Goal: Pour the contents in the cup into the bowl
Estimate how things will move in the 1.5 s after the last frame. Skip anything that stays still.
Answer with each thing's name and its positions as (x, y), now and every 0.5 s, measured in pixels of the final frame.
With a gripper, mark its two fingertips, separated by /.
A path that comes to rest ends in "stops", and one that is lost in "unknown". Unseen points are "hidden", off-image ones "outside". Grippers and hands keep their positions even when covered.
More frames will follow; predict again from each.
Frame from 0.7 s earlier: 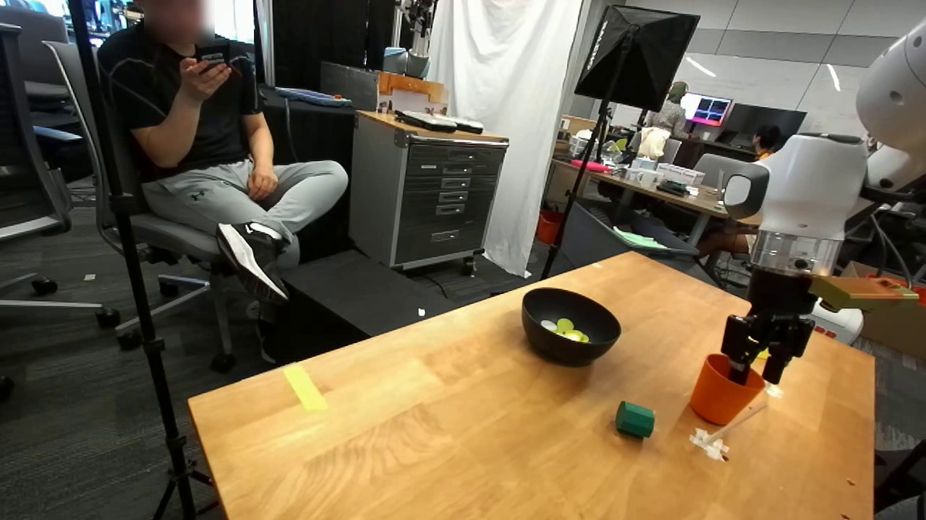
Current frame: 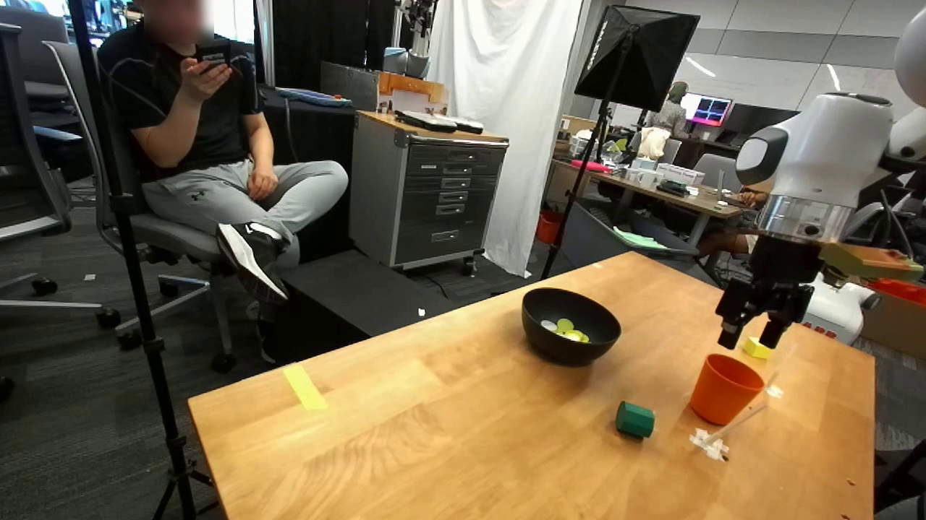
gripper: (767, 348)/(729, 349) (775, 322)/(748, 335) (782, 308)/(761, 326) unknown

